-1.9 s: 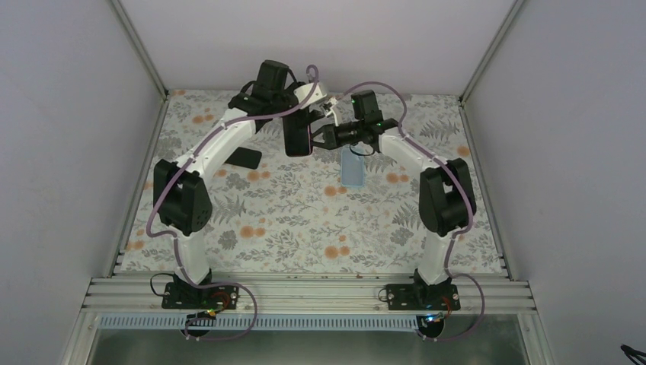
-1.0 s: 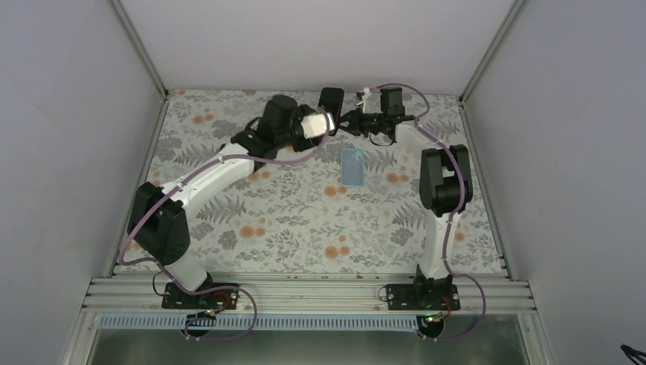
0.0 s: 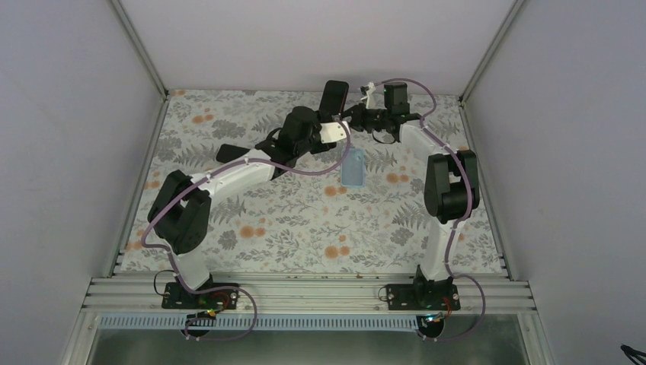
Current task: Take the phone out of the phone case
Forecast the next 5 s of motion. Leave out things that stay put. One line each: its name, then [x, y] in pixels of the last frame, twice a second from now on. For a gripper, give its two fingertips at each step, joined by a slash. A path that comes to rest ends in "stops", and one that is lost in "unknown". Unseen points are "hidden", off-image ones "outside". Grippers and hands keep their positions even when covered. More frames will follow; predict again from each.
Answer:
robot's left gripper: [329, 113]/[336, 133] [330, 114]/[337, 134] [327, 110]/[335, 129] [326, 108]/[334, 127] [328, 105]/[337, 125] [329, 107]/[338, 127] [330, 111]/[338, 131] [328, 108]/[337, 127] [326, 106]/[335, 124] [320, 104]/[327, 118] [314, 101]/[322, 115]

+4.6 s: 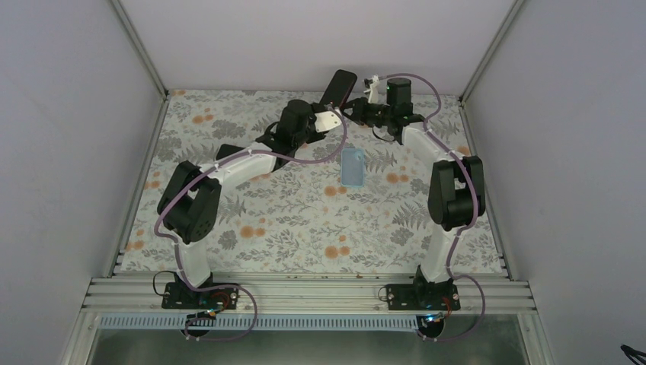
magenta phone with black screen: [337, 91] [336, 90] [329, 92] [326, 99] [328, 98] [330, 98] [329, 98] [331, 96] [332, 95] [335, 96] [339, 93]
black phone case: [337, 91] [336, 90] [329, 92] [326, 99] [328, 98] [330, 98] [329, 98] [331, 96] [332, 95] [335, 96] [339, 93]
robot's left gripper: [318, 103]/[325, 117] [313, 101]/[321, 116] [315, 104]/[324, 120] [324, 93]/[334, 110] [329, 103]/[338, 120] [329, 105]/[337, 122] [329, 109]/[337, 126] [323, 108]/[331, 124] [322, 106]/[330, 122] [325, 105]/[331, 117] [330, 104]/[333, 109]
robot's right gripper: [337, 109]/[338, 110] [335, 109]/[335, 110] [330, 110]/[331, 111] [326, 118]/[326, 118] [331, 116]/[331, 116] [332, 115]/[332, 115] [332, 115]/[332, 115] [332, 114]/[332, 115] [333, 113]/[333, 114] [333, 113]/[334, 113] [335, 108]/[336, 108]

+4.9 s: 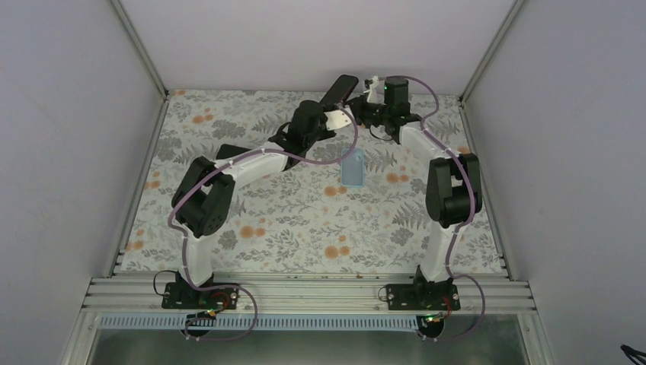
magenta phone with black screen: [338, 93] [344, 97] [343, 97] [328, 92] [262, 75] [241, 109] [208, 167] [202, 193] [206, 194] stops
black phone case: [338, 93] [345, 98] [345, 99] [352, 101] [381, 109] [341, 138] [300, 170] [299, 172] [298, 183] stops
robot's left gripper: [329, 104]/[333, 110] [329, 104]/[330, 106] [324, 100]/[324, 102] [316, 94]/[317, 97] [259, 81]/[260, 83] [226, 112]/[227, 114] [201, 178]/[202, 180] [197, 200]/[198, 202] [203, 197]/[208, 213] [211, 179]/[222, 207] [214, 141]/[233, 170]
robot's right gripper: [335, 108]/[336, 109] [336, 109]/[336, 110] [338, 109]/[338, 109] [347, 114]/[348, 114] [386, 122]/[387, 122] [349, 151]/[349, 150] [314, 179]/[315, 179] [311, 178]/[312, 178] [311, 184]/[314, 183] [309, 180]/[324, 176] [328, 131]/[350, 112]

